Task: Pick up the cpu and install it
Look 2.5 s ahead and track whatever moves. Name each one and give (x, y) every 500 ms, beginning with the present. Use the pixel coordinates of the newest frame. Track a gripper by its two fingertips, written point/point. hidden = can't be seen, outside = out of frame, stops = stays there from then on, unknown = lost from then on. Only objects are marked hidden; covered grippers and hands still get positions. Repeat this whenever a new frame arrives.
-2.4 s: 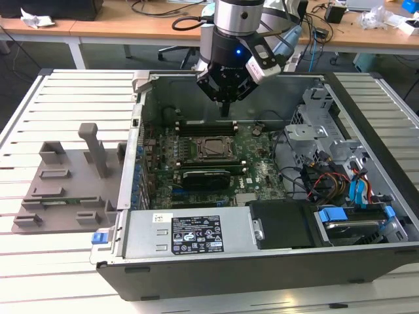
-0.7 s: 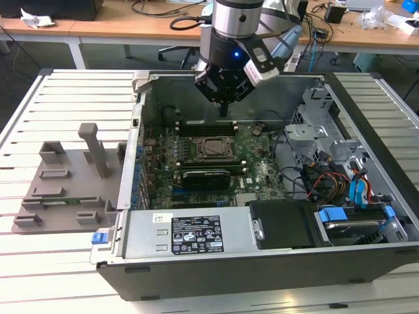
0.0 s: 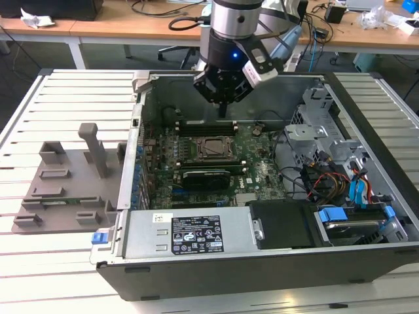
gripper: (221, 117)/(220, 117) (219, 118)/(219, 118) (218, 118)/(217, 118) (216, 118)/(216, 118) (214, 118)/(214, 118) (212, 117)/(211, 117)

